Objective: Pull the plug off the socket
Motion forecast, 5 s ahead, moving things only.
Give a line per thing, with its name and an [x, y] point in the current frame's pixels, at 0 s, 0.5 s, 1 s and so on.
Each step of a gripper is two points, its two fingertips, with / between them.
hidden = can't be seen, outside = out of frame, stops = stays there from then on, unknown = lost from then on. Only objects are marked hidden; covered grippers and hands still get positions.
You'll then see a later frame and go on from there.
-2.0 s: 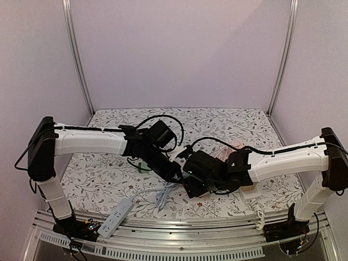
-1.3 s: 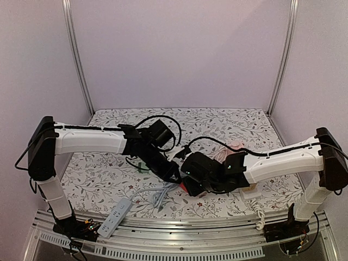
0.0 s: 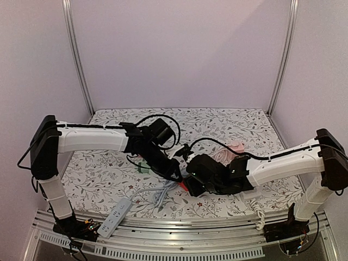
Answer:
light blue power strip: [115, 217] [115, 217] [115, 217] [115, 217] [115, 217] [115, 218] [116, 218] [115, 213] [116, 197] [121, 180] [122, 174]
light blue corded plug: [185, 172] [186, 173] [185, 173] [186, 174] [186, 174] [187, 173] [184, 167] [160, 135] [124, 105] [120, 97] [118, 100]
robot's left gripper: [180, 180]/[181, 181] [181, 181]/[183, 182] [180, 181]/[181, 182] [181, 183]/[182, 183] [182, 182]/[183, 183] [182, 182]/[183, 182] [183, 179]/[184, 180] [157, 144]/[158, 144] [122, 113]/[123, 113] [118, 101]/[119, 101] [119, 109]/[120, 108]
robot's right gripper: [185, 183]/[198, 176] [187, 184]/[199, 177] [186, 185]/[198, 177] [186, 185]/[199, 178] [187, 185]/[199, 179] [189, 189]/[201, 181] [191, 188]/[204, 180] stops

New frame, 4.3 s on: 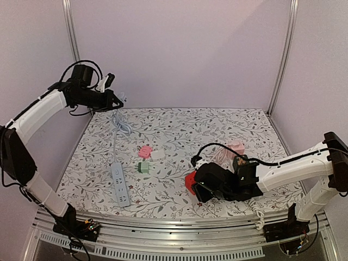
light blue power strip: [120, 184] [122, 172] [123, 178] stops
light blue corded plug: [122, 97] [117, 95] [120, 109] [134, 127] [142, 138] stops
red cube adapter: [194, 183] [194, 183] [195, 182] [195, 182] [197, 182] [199, 183] [200, 183] [199, 183] [198, 183] [182, 178] [178, 176]
white cube adapter: hidden hidden hidden hidden hidden hidden [213, 175] [213, 175] [214, 175] [198, 176] [193, 176]
pink round socket: hidden hidden hidden hidden [204, 189] [205, 189] [205, 189] [205, 189] [204, 190] [190, 187] [186, 185]
robot's left gripper: [121, 105]/[122, 105] [118, 103]/[119, 103] [119, 116]/[121, 116] [122, 129]/[127, 129] [114, 125]/[129, 122] [122, 120]/[138, 117] [141, 157]/[158, 155] [153, 167]/[170, 164] [152, 167]/[170, 165] [149, 165]/[167, 163] [148, 168]/[166, 166]
robot's right gripper: [193, 187]/[206, 180] [193, 187]/[206, 180] [194, 187]/[206, 180] [194, 187]/[207, 180] [194, 187]/[209, 179] [201, 172]/[224, 163] [212, 168]/[229, 163] [207, 177]/[223, 171] [207, 177]/[219, 173] [192, 176]/[206, 175] [185, 170]/[204, 170]

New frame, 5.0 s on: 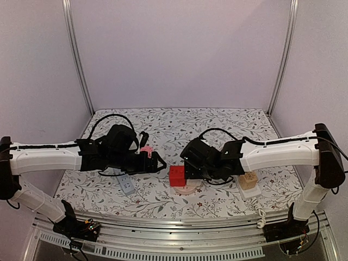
red cube adapter: [177, 176] [177, 176] [177, 176] [177, 176] [178, 176] [177, 175] [178, 175] [181, 174] [182, 174] [183, 174] [186, 175]
white cube adapter: [193, 176] [193, 176] [193, 176] [193, 176] [193, 176] [193, 175] [194, 175] [196, 175] [197, 175] [199, 175] [202, 176]
pink round socket: [185, 185] [185, 185] [185, 185] [185, 185] [186, 185] [186, 185] [186, 184] [188, 184] [189, 184] [191, 183] [193, 184]
robot's left gripper: [148, 168]/[166, 166] [158, 175]/[176, 173] [163, 175]/[176, 174] [165, 175]/[177, 174] [169, 174]/[179, 173] [170, 173]/[178, 172] [170, 172]/[178, 171] [170, 172]/[178, 171] [173, 172]/[181, 171] [175, 171]/[182, 170] [176, 173]/[183, 172]
robot's right gripper: [185, 169]/[204, 169] [186, 171]/[204, 169] [184, 173]/[201, 172] [184, 172]/[201, 171] [186, 172]/[204, 171] [186, 171]/[204, 170] [187, 171]/[203, 171] [192, 170]/[207, 171] [190, 171]/[206, 172] [192, 172]/[206, 173] [195, 172]/[209, 173]

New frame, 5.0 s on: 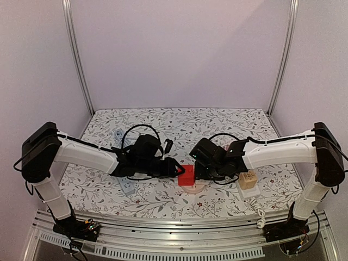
red cube adapter: [186, 175] [188, 176] [189, 176] [191, 177] [191, 179] [185, 179] [181, 183] [179, 187] [180, 189] [182, 191] [184, 192]
white cube adapter: [202, 176] [203, 175] [205, 175] [206, 176] [207, 176] [200, 175] [196, 177] [194, 179] [195, 180] [196, 183] [198, 184]
pink round socket: [194, 184] [196, 185] [197, 185] [199, 186] [201, 186] [194, 187] [190, 191] [188, 195] [188, 196] [190, 198] [192, 199]
robot's left gripper: [177, 173]/[183, 172] [179, 173]/[185, 173] [180, 173]/[186, 173] [181, 174]/[187, 173] [179, 173]/[185, 173] [161, 166]/[176, 172] [165, 178]/[177, 192] [173, 178]/[183, 191] [177, 181]/[184, 191] [178, 185]/[185, 195] [180, 186]/[187, 196]
robot's right gripper: [195, 173]/[209, 173] [197, 173]/[212, 173] [199, 173]/[213, 174] [199, 174]/[214, 173] [200, 173]/[215, 172] [192, 173]/[206, 171] [188, 178]/[200, 174] [186, 180]/[198, 176] [187, 181]/[199, 177] [188, 184]/[201, 178] [192, 183]/[204, 180]

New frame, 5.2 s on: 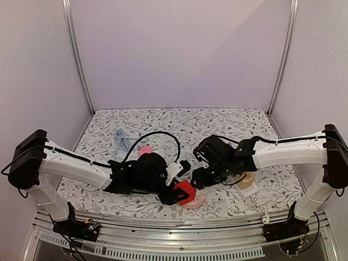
white cube adapter: [199, 184] [199, 187] [202, 187] [204, 187] [203, 186] [204, 178] [204, 164] [192, 158] [171, 163] [162, 170] [163, 170]
robot's left gripper: [180, 186]/[187, 197] [181, 189]/[187, 200] [183, 189]/[189, 199] [183, 188]/[190, 198] [183, 187]/[190, 198] [181, 187]/[188, 198] [176, 183]/[187, 198] [147, 152]/[163, 162] [99, 135]/[116, 135] [86, 133]/[105, 135] [85, 133]/[104, 134]
robot's right gripper: [192, 184]/[204, 180] [191, 189]/[204, 183] [196, 185]/[208, 181] [195, 188]/[207, 183] [195, 188]/[207, 182] [195, 175]/[207, 172] [200, 158]/[214, 155] [187, 154]/[200, 151] [161, 160]/[174, 157] [154, 168]/[167, 165] [151, 166]/[169, 162]

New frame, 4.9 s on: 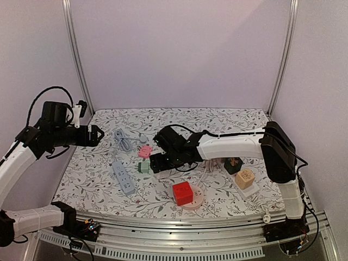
red cube adapter: [183, 194] [183, 194] [183, 194] [183, 194] [183, 194] [183, 194] [183, 194] [183, 194] [186, 193] [183, 184] [180, 179]
white cube adapter: [162, 171] [166, 169] [173, 165] [175, 164] hidden [175, 164] stops
pink round socket: [191, 198] [191, 198] [191, 198] [191, 198] [191, 198] [191, 198] [191, 198] [191, 198] [194, 197] [186, 182] [179, 175]
robot's left gripper: [85, 133]/[104, 134] [85, 134]/[104, 135] [92, 137]/[110, 137] [110, 151]/[128, 149] [117, 157]/[136, 153] [121, 160]/[140, 158] [122, 160]/[141, 158] [122, 161]/[142, 158] [126, 162]/[146, 160] [147, 165]/[165, 160] [160, 167]/[174, 161]
robot's right gripper: [152, 166]/[168, 162] [150, 162]/[171, 156] [170, 158]/[192, 150] [180, 180]/[203, 169] [173, 185]/[196, 174] [170, 190]/[194, 179] [165, 196]/[188, 185] [170, 197]/[187, 189] [178, 194]/[192, 188] [176, 183]/[189, 175] [173, 183]/[185, 175]

